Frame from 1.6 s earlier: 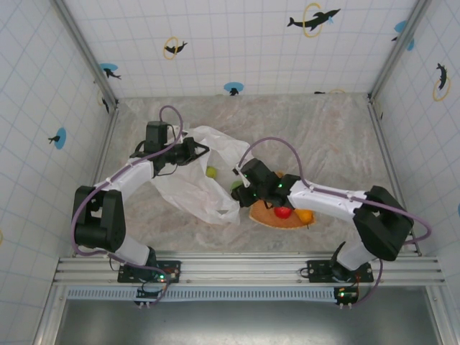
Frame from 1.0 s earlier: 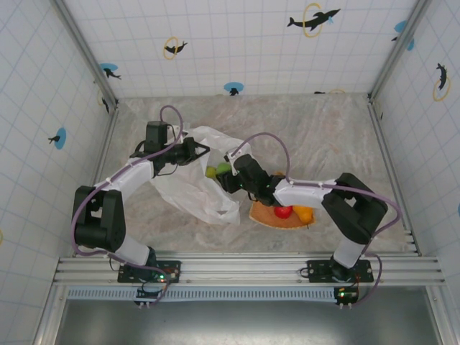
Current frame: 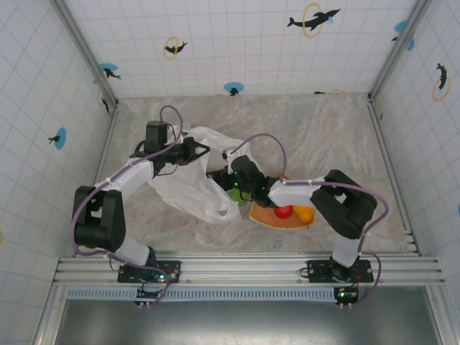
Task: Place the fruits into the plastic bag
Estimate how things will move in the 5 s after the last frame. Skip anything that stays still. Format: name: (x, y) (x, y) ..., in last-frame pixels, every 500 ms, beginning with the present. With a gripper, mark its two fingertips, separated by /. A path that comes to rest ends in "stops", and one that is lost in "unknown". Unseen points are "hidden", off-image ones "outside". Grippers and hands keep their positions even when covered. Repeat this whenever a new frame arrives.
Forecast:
green fruit: (237, 196) hidden hidden hidden (223, 181) (215, 174) stops
robot's left gripper: (209, 149)/(209, 149) (208, 149)/(208, 149) (208, 149)/(208, 149) (208, 149)/(208, 149) (208, 149)/(208, 149) (208, 149)/(208, 149) (206, 148)/(206, 148) (204, 147)/(204, 147) (195, 145)/(195, 145) stops
robot's right gripper: (207, 174)/(225, 168) (224, 181)/(240, 174) (237, 206)/(253, 196) (230, 201)/(243, 192) (217, 181)/(230, 175) (206, 175)/(223, 169) (213, 175)/(232, 167) (242, 177)/(257, 172) (240, 188)/(252, 187) (240, 185)/(251, 185) (242, 182)/(242, 182)

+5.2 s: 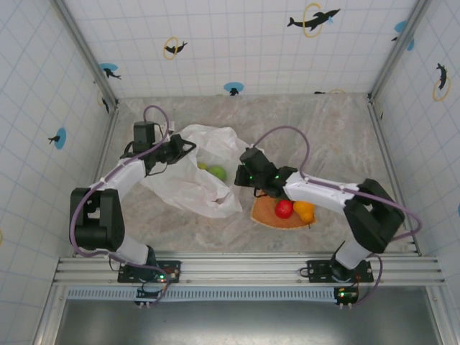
white plastic bag: (199, 171) (200, 159) (202, 148) (204, 152) (206, 158) (208, 159) (210, 159) (212, 160) stops
yellow-green fruit: (200, 168) hidden hidden hidden hidden hidden hidden (205, 152) (205, 153) stops
robot's left gripper: (195, 145)/(195, 145) (192, 121)/(192, 121) (177, 102)/(177, 102) (187, 133)/(187, 133) (190, 124)/(190, 124) (192, 127)/(192, 127) (192, 137)/(197, 135) (197, 145)/(211, 141) (206, 156)/(206, 156) (193, 155)/(193, 155) (196, 151)/(196, 151)
robot's right gripper: (239, 174)/(239, 174) (225, 153)/(225, 153) (223, 153)/(223, 153) (244, 173)/(244, 173) (243, 179)/(243, 179) (252, 177)/(263, 174) (242, 141)/(248, 140) (234, 140)/(235, 140) (238, 139)/(240, 139) (245, 149)/(254, 148) (245, 169)/(268, 165)

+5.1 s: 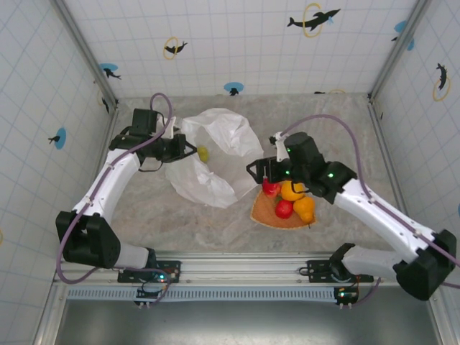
red strawberry-shaped fruit: (270, 188) (270, 188) (270, 188) (270, 188) hidden (268, 180) (257, 172) (229, 164) (221, 163) (213, 163) (212, 163)
robot's right gripper: (248, 168)/(271, 163) (269, 195)/(287, 186) (266, 199)/(281, 187) (265, 195)/(279, 182) (266, 195)/(276, 184) (267, 188)/(279, 178) (246, 176)/(257, 165) (225, 172)/(235, 160) (211, 165)/(224, 155) (220, 158)/(236, 148) (244, 155)/(259, 144)

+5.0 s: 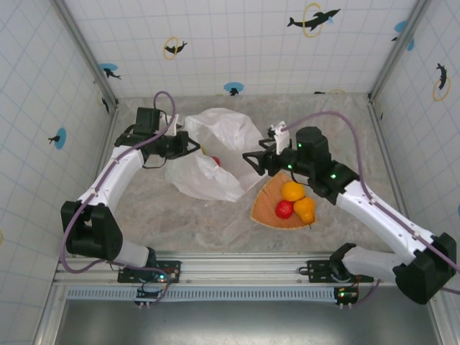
orange: (293, 191) (293, 191) (293, 191) (293, 191) (293, 191) (293, 191) hidden (261, 162) (241, 163) (223, 162) (215, 165)
robot's right gripper: (244, 156)/(258, 144) (277, 162)/(300, 155) (278, 172)/(301, 165) (276, 183)/(298, 176) (282, 192)/(306, 187) (282, 192)/(302, 189) (282, 182)/(302, 179) (253, 167)/(270, 158) (235, 173)/(249, 160) (216, 170)/(230, 158) (208, 166)/(224, 156)

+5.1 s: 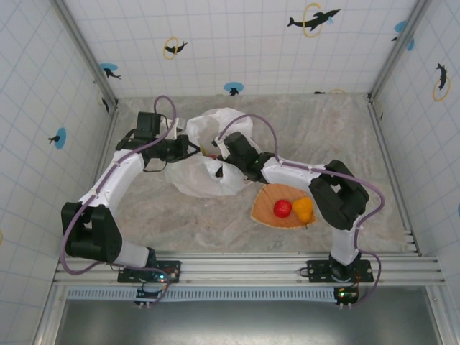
round red apple: (282, 208) (282, 208) (282, 208) (282, 208) (282, 208) (282, 208) (280, 206) (269, 186) (251, 162) (241, 167) (228, 168)
robot's right gripper: (208, 165)/(225, 155) (216, 161)/(233, 151) (236, 164)/(250, 155) (269, 187)/(289, 181) (269, 205)/(288, 195) (272, 211)/(288, 200) (274, 211)/(285, 203) (269, 191)/(280, 184) (245, 163)/(256, 157) (236, 169)/(246, 162) (220, 169)/(230, 163)

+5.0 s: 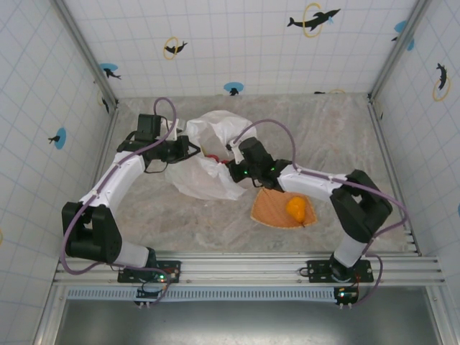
round red apple: (228, 168) (226, 173) (231, 179) (230, 178) (231, 179) (231, 179) (231, 179) (231, 179) (231, 179) (231, 179) hidden
yellow-orange pear: (296, 209) (296, 209) (296, 209) (296, 209) (296, 209) (296, 209) (296, 209) (295, 206) (283, 189) (251, 174) (239, 172)
robot's right gripper: (220, 169)/(231, 163) (210, 164)/(223, 159) (214, 160)/(231, 154) (234, 176)/(247, 167) (259, 183)/(276, 176) (281, 198)/(307, 191) (285, 212)/(308, 205) (287, 211)/(303, 205) (272, 188)/(288, 181) (243, 179)/(256, 170) (225, 177)/(237, 168)

